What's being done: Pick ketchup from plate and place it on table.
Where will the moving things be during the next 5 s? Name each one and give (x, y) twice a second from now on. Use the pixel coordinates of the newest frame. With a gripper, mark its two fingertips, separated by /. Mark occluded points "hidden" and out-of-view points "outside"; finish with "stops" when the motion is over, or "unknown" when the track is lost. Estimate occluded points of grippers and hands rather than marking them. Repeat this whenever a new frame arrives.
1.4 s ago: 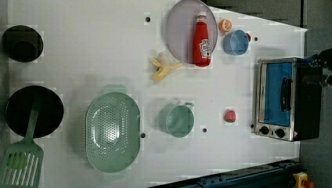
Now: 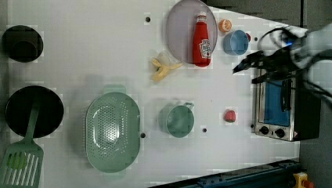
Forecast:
red ketchup bottle: (201, 43) (201, 42) (199, 39) (200, 35) (202, 31) (229, 36) (271, 49) (277, 72) (241, 84) (223, 88) (220, 90)
black robot gripper: (233, 72)/(252, 82) (211, 56)/(229, 63) (196, 52)/(209, 57) (192, 49)/(204, 53) (196, 46)/(207, 51) (220, 52)/(231, 57) (258, 66)/(267, 74) (263, 88)/(273, 95) (231, 97)/(242, 101) (221, 97)/(232, 103) (240, 89)/(255, 100)

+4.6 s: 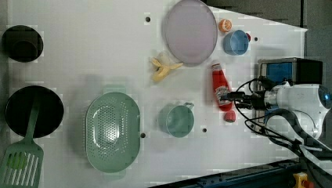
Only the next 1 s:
black robot gripper: (220, 97)/(231, 103) (243, 88)/(258, 100) (276, 76)/(290, 94)

